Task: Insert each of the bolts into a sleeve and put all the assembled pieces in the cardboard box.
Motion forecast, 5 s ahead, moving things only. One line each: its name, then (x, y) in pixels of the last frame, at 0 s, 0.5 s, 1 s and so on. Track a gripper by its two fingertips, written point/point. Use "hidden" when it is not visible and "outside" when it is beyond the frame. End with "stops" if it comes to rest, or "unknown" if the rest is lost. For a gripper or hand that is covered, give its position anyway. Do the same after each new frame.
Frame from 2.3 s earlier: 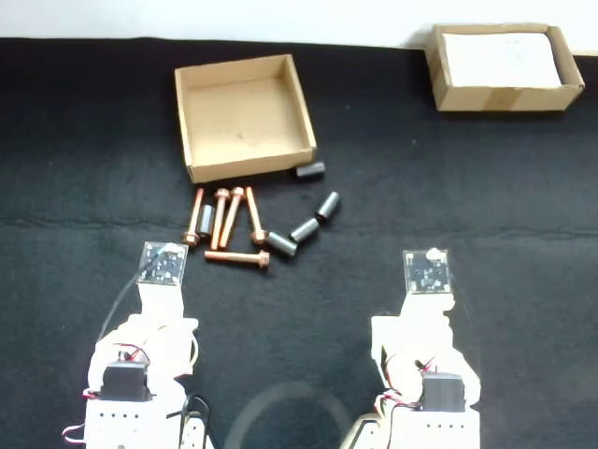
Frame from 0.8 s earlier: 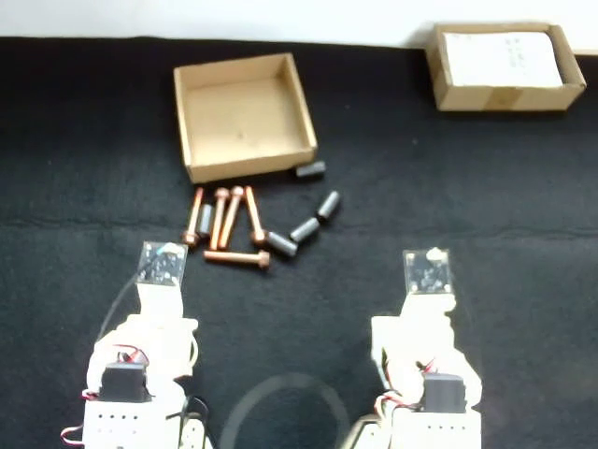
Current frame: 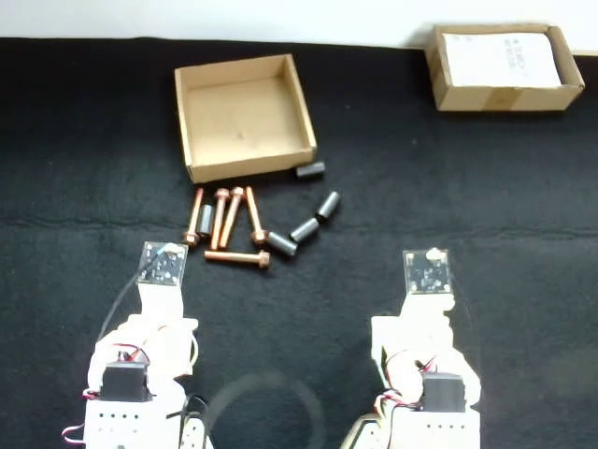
left gripper: (163, 307)/(171, 308) (162, 299)/(169, 300) (140, 257)/(148, 256) (144, 254)/(152, 254) (152, 243)/(161, 245) (152, 229)/(162, 231) (157, 234)/(167, 236) (175, 254)/(185, 256) (168, 269)/(178, 270) (158, 295)/(167, 295) (160, 303)/(169, 303)
right gripper: (392, 318)/(417, 318) (392, 318)/(417, 318) (392, 318)/(417, 318) (392, 318)/(417, 318) (392, 318)/(417, 318) (396, 299)/(423, 299) (409, 269)/(446, 269) (434, 245)/(481, 245) (415, 222)/(452, 221) (372, 210)/(408, 205) (322, 211)/(366, 207)

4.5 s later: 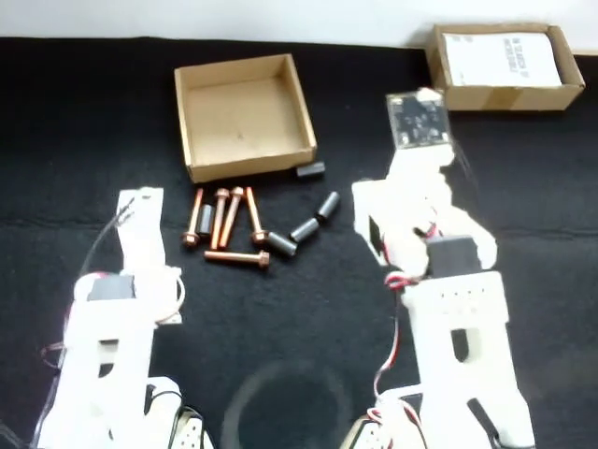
left gripper: (158, 295)/(167, 295) (160, 303)/(169, 303) (147, 285)/(156, 285) (145, 283)/(154, 283) (145, 283)/(154, 283) (146, 283)/(155, 283) (146, 283)/(155, 283) (146, 283)/(155, 283) (182, 271)/(186, 288) (219, 258)/(219, 290) (240, 246)/(237, 278)
right gripper: (372, 210)/(408, 205) (322, 211)/(366, 207) (314, 202)/(346, 202) (321, 202)/(344, 203) (333, 191)/(352, 192) (351, 162)/(370, 164) (432, 114)/(456, 116) (503, 201)/(531, 209) (519, 284)/(544, 294) (525, 345)/(547, 357) (526, 346)/(547, 358)

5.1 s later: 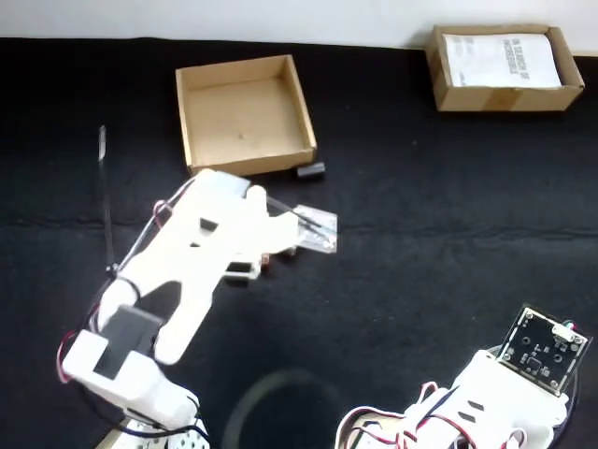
dark metal sleeve: hidden hidden hidden hidden (473, 286) (412, 256) (365, 233) stops
copper bolt: (238, 257) (234, 256) (230, 254) (226, 253) hidden hidden (294, 179) (322, 176) (350, 174) (357, 175) (357, 178)
left gripper: (244, 243)/(241, 276) (244, 243)/(243, 268) (243, 243)/(244, 260) (243, 232)/(247, 242) (245, 178)/(255, 185) (262, 167)/(277, 175) (286, 164)/(304, 173) (314, 159)/(333, 168) (343, 154)/(362, 164) (350, 154)/(370, 164) (350, 157)/(370, 168)
right gripper: (526, 346)/(548, 358) (520, 341)/(543, 352) (514, 336)/(538, 346) (502, 323)/(527, 331) (464, 278)/(494, 286) (397, 243)/(425, 246) (351, 225)/(376, 224) (346, 227)/(371, 225) stops

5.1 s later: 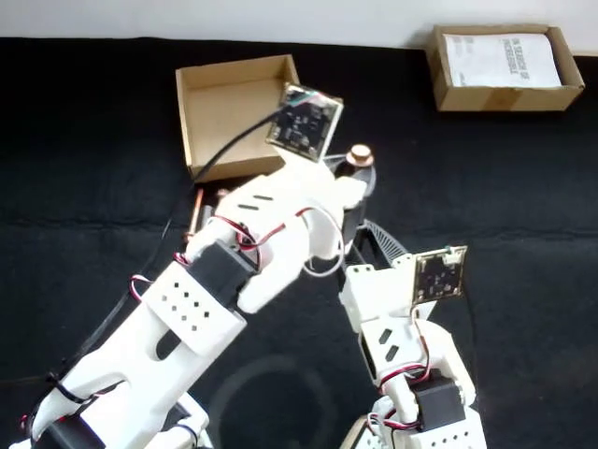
dark metal sleeve: (361, 233) (362, 233) (365, 234) (357, 235) (374, 221) (392, 164) hidden hidden hidden hidden hidden
copper bolt: (357, 179) (364, 182) (365, 196) (355, 231) (373, 225) (392, 170) (356, 129) (337, 133) hidden hidden hidden
left gripper: (350, 158)/(370, 168) (359, 161)/(378, 172) (360, 176)/(379, 187) (346, 215)/(368, 230) (288, 233)/(336, 279) (184, 249)/(256, 277) (135, 251)/(189, 248) (140, 245)/(157, 244) (134, 239)/(143, 241) (128, 237)/(136, 239) (128, 237)/(136, 239)
right gripper: (346, 225)/(369, 222) (347, 225)/(372, 224) (352, 226)/(377, 224) (343, 228)/(368, 224) (359, 208)/(387, 209) (374, 147)/(407, 153) (341, 107)/(372, 108) (323, 119)/(345, 112) (298, 133)/(310, 119) (276, 146)/(281, 129) (266, 156)/(270, 137)

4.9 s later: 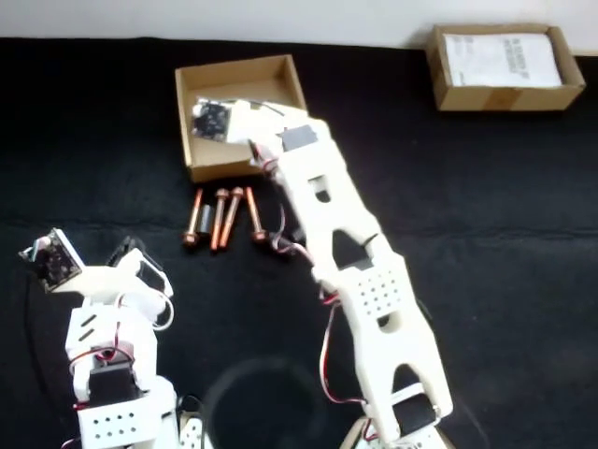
dark metal sleeve: (305, 230) (305, 230) (305, 230) (305, 230) hidden hidden hidden hidden hidden hidden (528, 232)
left gripper: (128, 237)/(136, 239) (128, 237)/(136, 239) (128, 237)/(136, 239) (128, 237)/(136, 239) (128, 237)/(136, 239) (128, 237)/(136, 239) (128, 237)/(136, 239) (128, 237)/(136, 239) (128, 237)/(136, 239) (143, 247)/(168, 239) (172, 256)/(203, 251)
right gripper: (266, 159)/(269, 141) (263, 143)/(276, 120) (285, 147)/(308, 129) (298, 220)/(306, 195) (302, 227)/(302, 204) (306, 235)/(299, 212) (307, 235)/(298, 217) (299, 207)/(296, 191) (298, 139)/(307, 120) (383, 68)/(417, 47) (485, 184)/(527, 179)

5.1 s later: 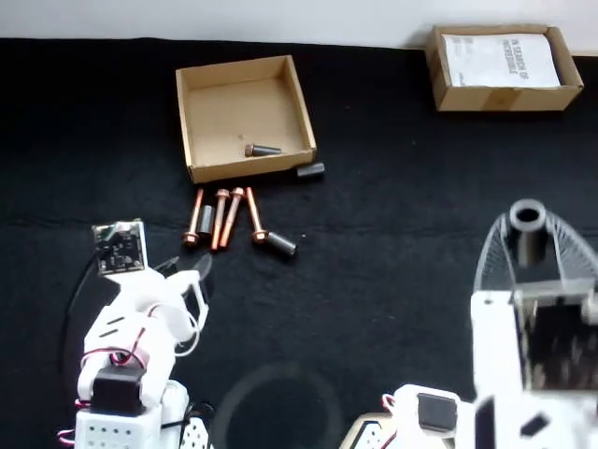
dark metal sleeve: (528, 232) (525, 288) (507, 317) (501, 311) (511, 292) (520, 283) (520, 283) hidden hidden (376, 231) (340, 236)
copper bolt: (232, 216) (232, 216) (232, 216) (232, 216) (232, 216) (228, 215) (223, 203) (226, 178) (232, 163) hidden (234, 194)
copper bolt: (194, 218) (194, 218) hidden hidden hidden (180, 215) (180, 215) (180, 215) hidden hidden (180, 215)
copper bolt: (219, 218) (219, 218) (219, 218) (218, 215) (214, 211) (209, 209) (206, 209) (204, 209) (203, 210) hidden (203, 210)
left gripper: (178, 257)/(209, 254) (185, 222)/(219, 222) (208, 200)/(242, 203) (217, 195)/(248, 198) (217, 197)/(243, 201) (218, 198)/(238, 202) (221, 189)/(233, 192) (223, 164)/(235, 167) (223, 155)/(236, 160) (219, 174)/(235, 179) (229, 182)/(247, 187)
right gripper: (505, 217)/(548, 215) (505, 272)/(545, 277) (490, 302)/(525, 307) (484, 297)/(518, 302) (495, 278)/(528, 284) (505, 269)/(537, 276) (503, 266)/(534, 273) (499, 259)/(527, 266) (448, 238)/(475, 242) (362, 224)/(390, 225) (326, 231)/(353, 229)

